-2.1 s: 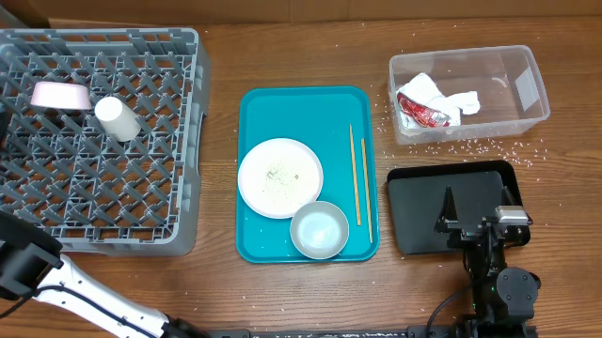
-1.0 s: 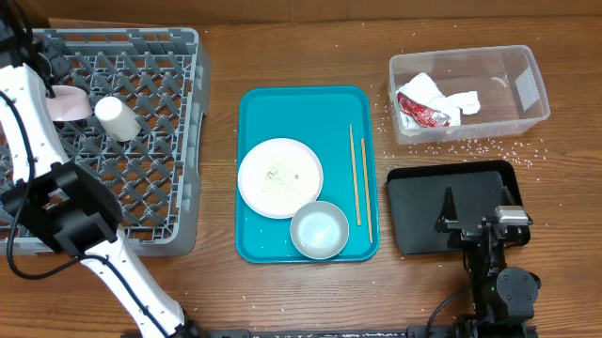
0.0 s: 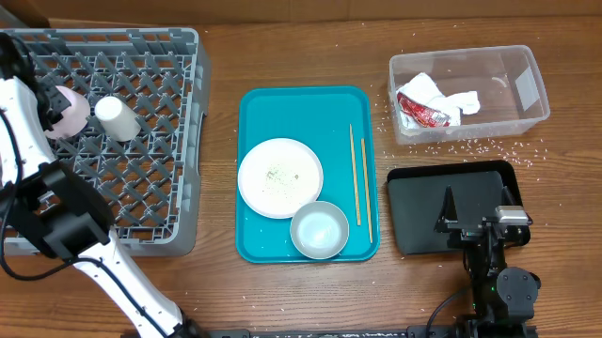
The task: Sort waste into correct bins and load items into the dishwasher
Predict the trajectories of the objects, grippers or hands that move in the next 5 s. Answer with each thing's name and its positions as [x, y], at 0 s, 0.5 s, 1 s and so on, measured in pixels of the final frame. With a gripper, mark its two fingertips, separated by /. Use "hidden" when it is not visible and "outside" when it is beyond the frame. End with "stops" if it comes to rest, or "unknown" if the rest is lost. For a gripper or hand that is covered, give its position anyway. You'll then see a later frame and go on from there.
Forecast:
robot's left gripper: [50, 120]/[50, 120] [79, 67]/[106, 44] [218, 112]/[256, 108] [311, 210]/[348, 225] [326, 240]/[354, 251] [327, 251]/[349, 260] [334, 248]/[341, 252] [350, 250]/[351, 250] [327, 184]/[327, 184] [178, 119]/[178, 119] [87, 99]/[87, 99]

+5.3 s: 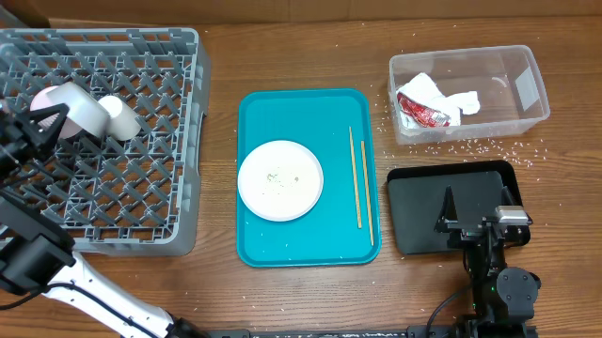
pale grey bowl: [79, 108] [70, 123] [75, 144] [80, 149] [80, 150] [76, 153] [76, 157] [76, 157] hidden hidden hidden
robot's left gripper: [65, 107]/[65, 107] [52, 123]/[52, 123] [49, 163]/[41, 152] [18, 145]/[18, 144] [88, 132]/[88, 132] [66, 158]/[66, 158] [45, 176]/[45, 176] [90, 101]/[91, 100] [252, 114]/[302, 114] [236, 123]/[286, 123] [111, 117]/[164, 93]

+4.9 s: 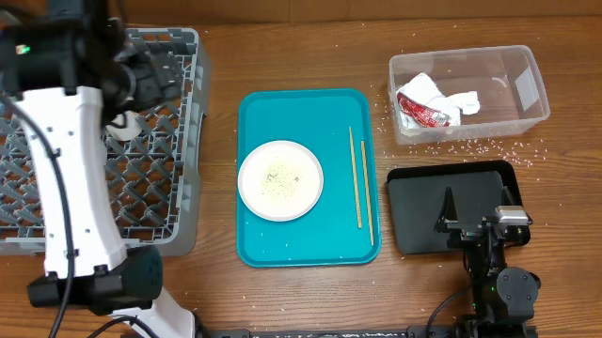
pinkish white plate: [280, 180] [280, 180] [280, 180] [280, 180] [280, 180] [280, 180] [280, 180] [282, 180] [294, 180] [302, 179] [302, 179]
rice grains: [281, 180] [281, 180] [281, 180] [281, 180] [281, 180] [281, 180] [283, 182] [287, 183] [297, 183] [304, 182] [304, 182]
robot's left gripper: [124, 115]/[177, 92] [51, 141]/[97, 101] [47, 144]/[92, 103] stops
robot's right gripper: [449, 188]/[502, 189] [406, 209]/[451, 182] [426, 246]/[450, 196] [413, 157]/[440, 123] [302, 167]/[341, 144] [297, 173]/[315, 169] [313, 169]/[333, 169] [325, 176]/[342, 177] [344, 179]/[361, 179] [281, 148]/[310, 147] [242, 190]/[265, 185]

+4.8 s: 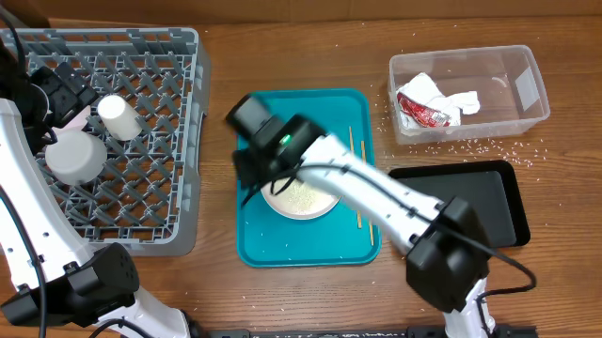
pinkish white plate: [302, 179] [302, 179] [301, 180] [305, 187] [310, 188] [334, 182] [362, 175] [410, 161] [452, 159] [464, 161] [463, 162]
rice grains: [304, 182] [304, 182] [304, 182] [307, 186] [312, 186] [334, 182] [361, 176] [409, 164] [449, 164] [463, 169] [463, 174]
robot's right gripper: [242, 178]/[266, 172] [254, 195]/[274, 190] [254, 201]/[269, 197] [266, 202]/[268, 202] [275, 199]/[275, 199] [286, 193]/[286, 192] [308, 183]/[308, 183] [370, 143]/[370, 143] [434, 118]/[434, 118] [447, 116]/[447, 116] [452, 118]/[452, 118]

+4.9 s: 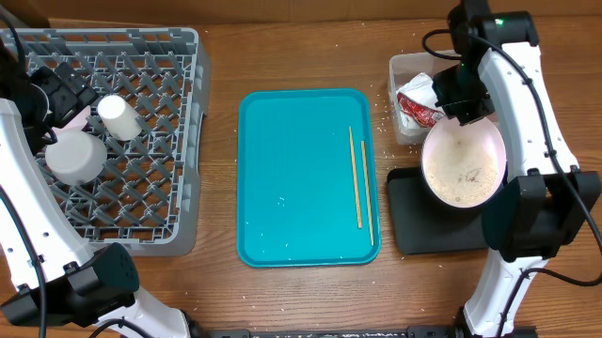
pinkish white plate: [464, 161] [459, 164] [452, 171] [458, 171] [458, 170] [458, 169] [456, 171] [458, 175] [451, 168] [459, 166] [464, 161]
rice grains: [463, 172] [463, 182] [457, 192] [465, 195] [466, 195] [467, 195] [468, 199] [473, 207] stops
robot's right gripper: [452, 118]/[452, 118] [448, 121]/[448, 121] [442, 127]/[442, 127] [448, 127]/[448, 127] [442, 126]/[442, 126] [453, 125]/[453, 125] [450, 126]/[450, 126] [454, 129]/[454, 129] [450, 123]/[450, 123] [461, 121]/[461, 121] [471, 118]/[471, 118]

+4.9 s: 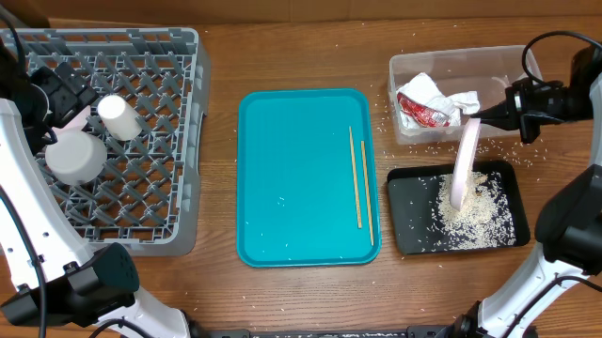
pinkish white plate: [465, 163] [461, 154] [462, 168] [465, 175] [463, 169] [460, 160] [447, 146] [333, 81] [244, 65] [212, 79] [191, 86]
robot's right gripper: [471, 120]/[471, 120] [471, 110]/[471, 110] [469, 124]/[469, 124] [478, 138]/[478, 138] [479, 125]/[479, 125] [479, 119]/[479, 119] [463, 103]/[463, 103] [340, 60]/[340, 60] [237, 48]/[237, 48] [212, 57]/[212, 57] [187, 80]/[187, 80]

